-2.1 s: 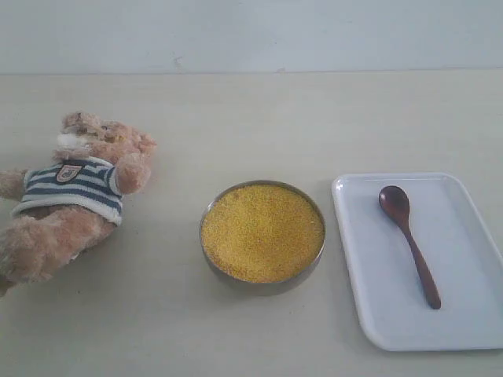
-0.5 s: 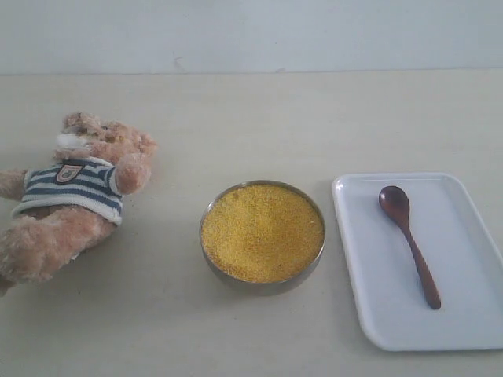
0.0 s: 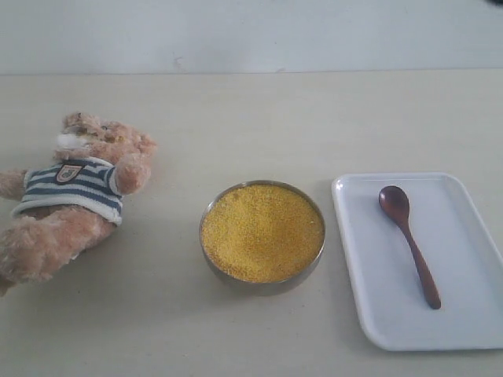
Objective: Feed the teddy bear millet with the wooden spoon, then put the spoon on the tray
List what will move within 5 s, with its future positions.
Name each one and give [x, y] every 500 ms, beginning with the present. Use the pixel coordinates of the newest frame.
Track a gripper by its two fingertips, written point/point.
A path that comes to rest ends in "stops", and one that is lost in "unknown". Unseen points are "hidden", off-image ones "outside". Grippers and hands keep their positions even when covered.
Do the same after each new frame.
teddy bear in striped sweater: [69, 196] [69, 196] [69, 197] [73, 200] [83, 194] [76, 190] [73, 185] [73, 186] stops
dark wooden spoon: [409, 243] [409, 243] [409, 243] [409, 243] [409, 243] [412, 242] [419, 222] [420, 175] hidden hidden hidden
robot's left gripper: outside outside [15, 200]/[86, 188] [53, 239]/[89, 237] [63, 217]/[86, 230] [47, 203]/[76, 214] [41, 205]/[70, 218] [40, 207]/[69, 219] [39, 208]/[69, 220] stops
robot's right gripper: outside [442, 142]/[443, 142] [414, 155]/[466, 153] [405, 194]/[487, 193] [427, 236]/[470, 232] [401, 257]/[434, 255] [410, 253]/[416, 253] [419, 183]/[423, 177] [329, 183]/[327, 176] [327, 202]/[325, 195] [329, 234]/[327, 227]

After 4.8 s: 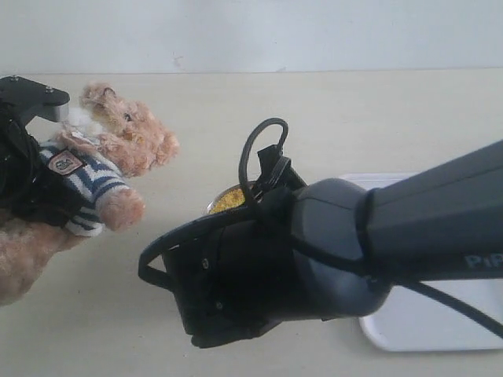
teddy bear in striped sweater: [73, 189] [73, 189] [73, 189] [74, 188] [74, 187] [74, 188] [87, 197] [105, 208] [108, 210] [108, 209] [107, 206]
dark wooden spoon: hidden hidden hidden hidden [317, 242] [298, 226] [242, 179] [194, 171] [193, 175] [167, 173] [154, 167]
robot's left gripper: [40, 211]/[69, 223] [40, 211]/[69, 223] [40, 211]/[69, 223] [41, 211]/[70, 223] [42, 210]/[71, 222] [44, 208]/[73, 220] [63, 219]/[91, 229] [92, 229]/[117, 245] [93, 227]/[117, 244] stops
robot's right gripper: [326, 219]/[323, 212] [329, 236]/[326, 229] [308, 247]/[306, 240] [328, 251]/[329, 244] [328, 256]/[329, 250] [316, 244]/[317, 237] [250, 187]/[253, 180] [198, 181]/[202, 175] [196, 191]/[200, 187] [159, 193]/[165, 189] [151, 174]/[157, 173]

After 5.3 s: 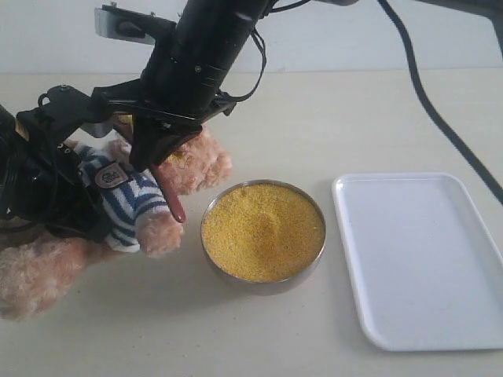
teddy bear in striped sweater: [105, 203] [94, 195] [85, 186] [76, 178] [70, 175] [70, 178] [74, 199] [74, 200] [70, 197] [66, 196] [66, 196]
dark wooden spoon: [149, 163] [141, 159] [223, 124] [314, 120] [415, 223] [403, 258] stops
robot's left gripper: [89, 218]/[113, 235] [75, 207]/[100, 225] [74, 200]/[100, 218] [39, 197]/[70, 206] [38, 197]/[70, 205] [39, 202]/[71, 209] [61, 227]/[93, 228] [45, 216]/[114, 212] [3, 155]/[67, 153] outside outside
robot's right gripper: [131, 167]/[137, 166] [131, 168]/[137, 169] [122, 135]/[128, 137] [336, 104]/[341, 101] [417, 242]/[423, 241] [404, 251]/[452, 244] [409, 203]/[460, 198] [407, 199]/[458, 194] [430, 132]/[460, 131] outside outside

